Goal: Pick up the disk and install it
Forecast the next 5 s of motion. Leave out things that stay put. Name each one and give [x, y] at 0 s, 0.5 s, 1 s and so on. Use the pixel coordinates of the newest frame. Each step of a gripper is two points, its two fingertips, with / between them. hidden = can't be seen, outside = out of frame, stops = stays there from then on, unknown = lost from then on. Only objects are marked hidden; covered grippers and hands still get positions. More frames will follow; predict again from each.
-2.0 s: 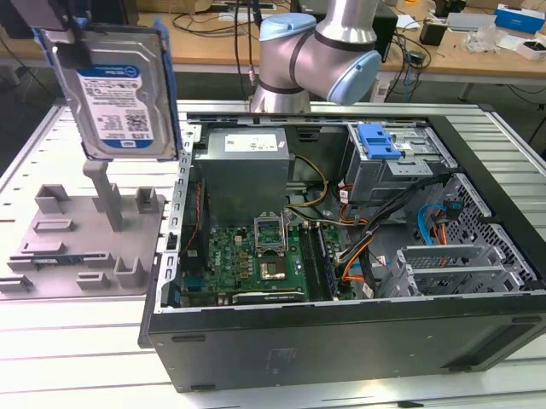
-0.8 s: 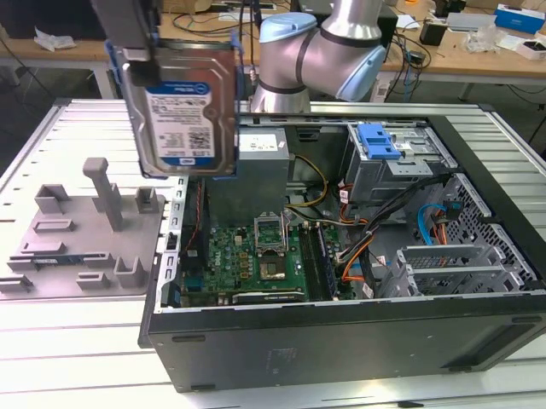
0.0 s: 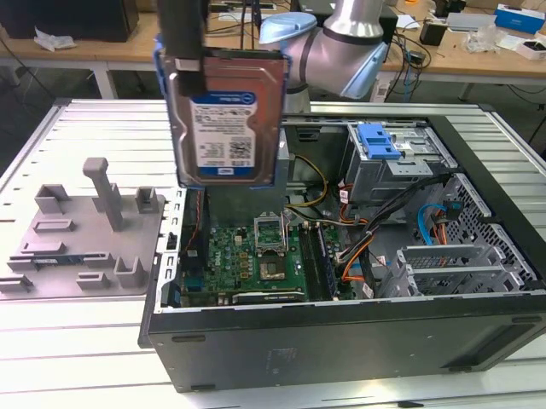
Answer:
hard drive in blue caddy: [224, 118] [260, 125] [292, 132] [333, 139] [363, 144] [369, 145] [369, 145] [371, 148] [376, 151] [385, 154] [394, 158]
gripper: [192, 76]/[189, 90] [232, 83]/[232, 99] [267, 90]/[270, 106] [307, 97]/[312, 113] [339, 102]/[347, 119] [341, 102]/[349, 119] [341, 102]/[349, 120] [341, 102]/[349, 120] [347, 109]/[355, 127] [366, 114]/[376, 132] [371, 116]/[380, 135]

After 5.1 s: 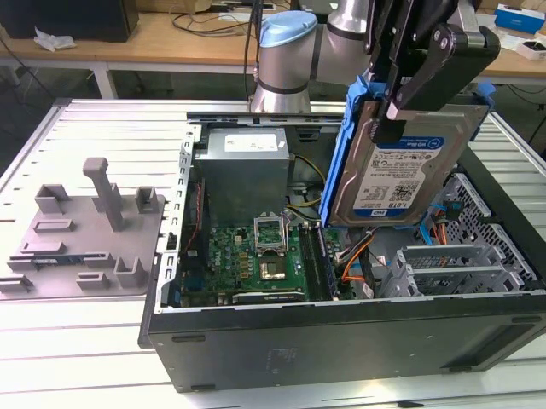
hard drive in blue caddy: [396, 158] [404, 160] [413, 162] [424, 163] [439, 164] [455, 165] [474, 166] [483, 167] [489, 168] [493, 170] [496, 172]
gripper: [370, 115]/[380, 135] [371, 116]/[380, 135] [380, 120]/[390, 140] [403, 121]/[414, 141] [422, 122]/[434, 142] [437, 123]/[451, 142] [456, 124]/[471, 143] [471, 125]/[487, 144] [471, 125]/[487, 145] [471, 126]/[487, 146] [478, 129]/[494, 149]

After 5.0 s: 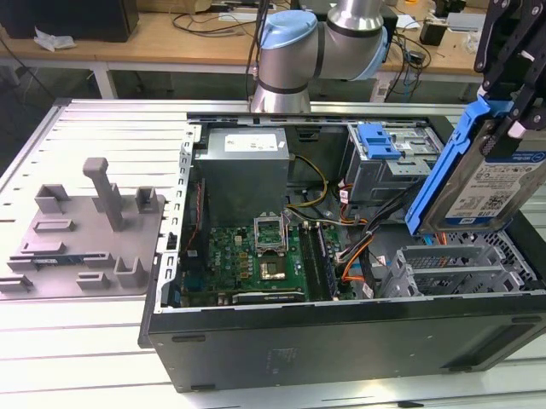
hard drive in blue caddy: [496, 172] [495, 177] [495, 181] [494, 186] [494, 189] [493, 191] [493, 193] [493, 195] [492, 196] stops
gripper: [478, 129]/[494, 149] [478, 136]/[495, 156] [477, 141]/[493, 161] [476, 145]/[492, 166] [476, 149]/[492, 170] [476, 153]/[492, 174] [476, 154]/[492, 175] [475, 156]/[491, 176] [475, 157]/[491, 178] stops

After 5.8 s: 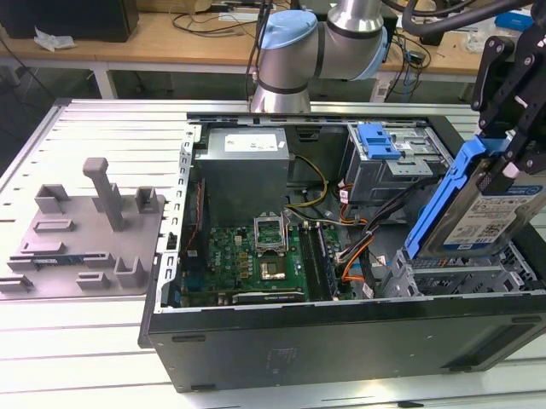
hard drive in blue caddy: [491, 203] [490, 205] [489, 208] [487, 212] [484, 215] [482, 219] [478, 223] [475, 227] [472, 231] [469, 234] [456, 250]
gripper: [475, 164]/[490, 185] [474, 166]/[489, 187] [474, 169]/[489, 190] [473, 172]/[488, 193] [471, 176]/[485, 197] [468, 181]/[482, 202] [465, 185]/[479, 206] [462, 189]/[476, 211] [459, 194]/[472, 216] [455, 200]/[468, 222] [451, 206]/[463, 227]

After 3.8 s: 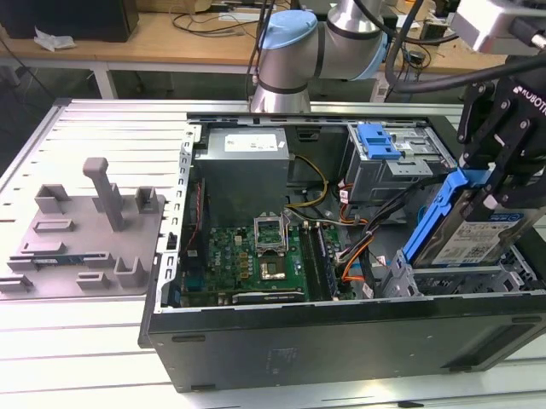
hard drive in blue caddy: [473, 229] [470, 233] [462, 243] [447, 261] [438, 273] stops
gripper: [460, 192]/[473, 214] [457, 198]/[469, 219] [453, 204]/[465, 225] [450, 208]/[462, 229] [446, 205]/[464, 236] [446, 205]/[464, 236] [446, 205]/[464, 237] [446, 205]/[464, 237] [434, 184]/[449, 211] [432, 177]/[446, 203] [436, 185]/[451, 209]

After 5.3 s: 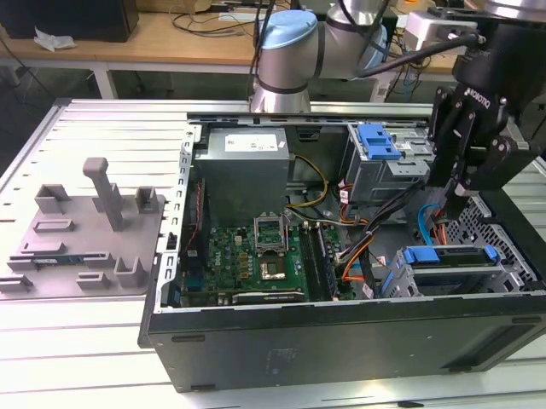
gripper: [436, 185]/[451, 207] [431, 177]/[447, 196] [434, 179]/[452, 196] [438, 183]/[458, 200] [443, 188]/[461, 202] [466, 185]/[478, 193] [466, 187]/[477, 195] [459, 187]/[469, 194] [454, 192]/[464, 199] [455, 196]/[465, 203] [454, 198]/[463, 205]

